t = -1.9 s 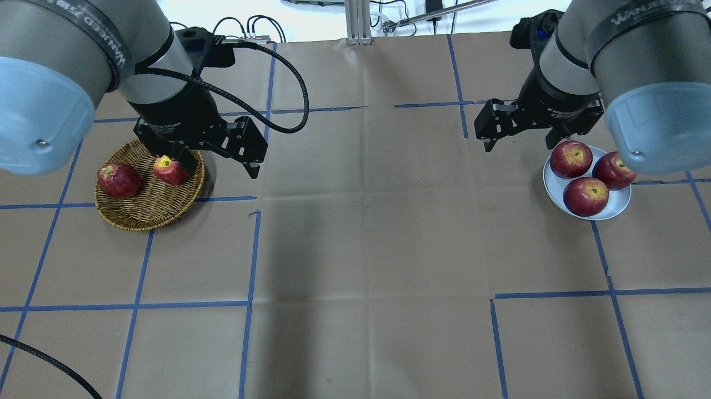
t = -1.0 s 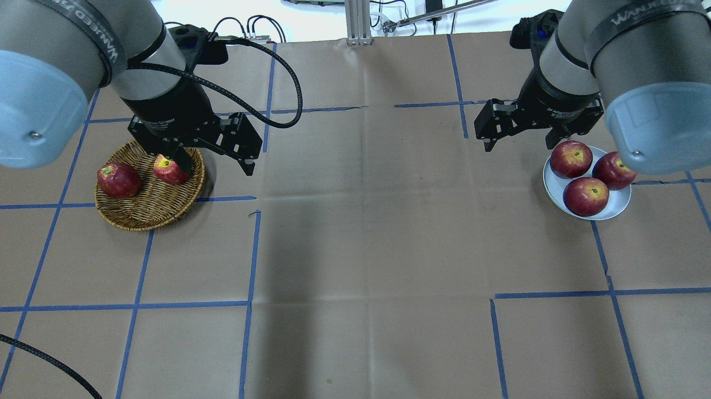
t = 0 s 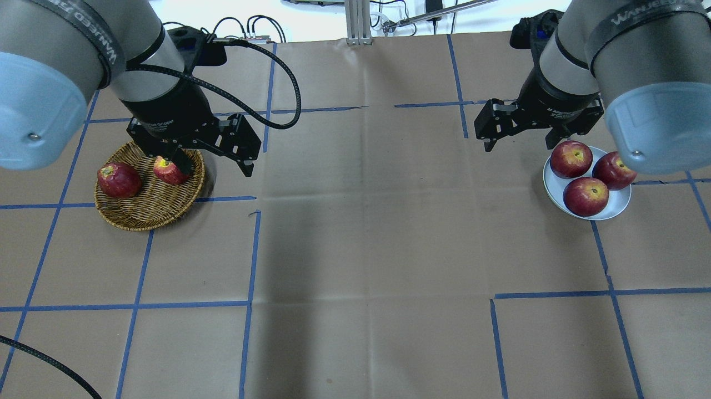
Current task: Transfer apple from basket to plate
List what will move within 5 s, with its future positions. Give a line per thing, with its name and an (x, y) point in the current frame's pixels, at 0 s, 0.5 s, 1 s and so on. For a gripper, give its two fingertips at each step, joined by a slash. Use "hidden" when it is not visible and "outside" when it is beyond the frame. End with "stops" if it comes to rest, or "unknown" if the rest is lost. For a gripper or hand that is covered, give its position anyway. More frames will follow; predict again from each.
red-yellow apple: (172, 168) (172, 168) (172, 168) (172, 168) (172, 168) (172, 168) (175, 158) (177, 149) (196, 146) (274, 166) (352, 186)
robot's left gripper: (192, 170)/(248, 171) (190, 172)/(245, 175) (164, 168)/(217, 167) (150, 161)/(195, 161) (142, 156)/(181, 159) (149, 159)/(185, 162) (162, 168)/(187, 170) (158, 153)/(178, 154) (233, 140)/(255, 143) (331, 172)/(353, 173) (349, 185)/(370, 185)

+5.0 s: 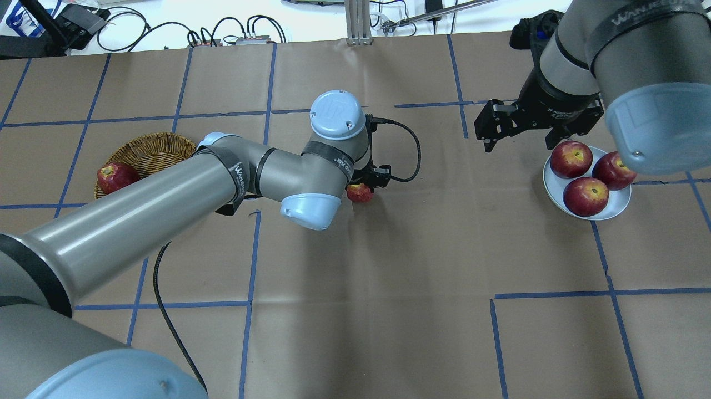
red-yellow apple: (360, 188) (361, 187) (363, 186) (363, 185) (363, 185) (363, 185) (363, 185) (363, 185) (363, 185) (377, 173) (479, 160)
robot's left gripper: (349, 186)/(370, 186) (347, 183)/(372, 183) (308, 138)/(350, 134) (196, 112)/(244, 99) (169, 121)/(219, 115) (186, 138)/(239, 136) (191, 137)/(245, 136) (189, 137)/(244, 136) (188, 137)/(243, 136) (185, 135)/(241, 134) (182, 134)/(239, 133)
robot's right gripper: (489, 145)/(546, 143) (489, 145)/(546, 144) (489, 146)/(545, 144) (484, 145)/(540, 143) (411, 137)/(463, 137) (351, 153)/(396, 153) (342, 168)/(382, 169) (344, 183)/(382, 184) (350, 181)/(377, 182) (370, 166)/(391, 167) (464, 142)/(488, 142)

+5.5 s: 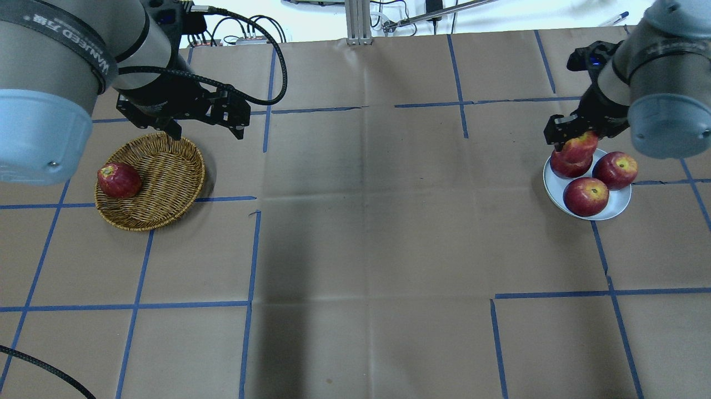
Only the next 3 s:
red-yellow apple: (578, 146) (602, 155) (618, 160) (610, 162) stops
robot's right gripper: (567, 146)/(591, 143) (597, 158)/(619, 154) (598, 162)/(619, 159) (591, 161)/(627, 156) (586, 141)/(630, 134) (545, 130)/(595, 123) (490, 140)/(546, 134)

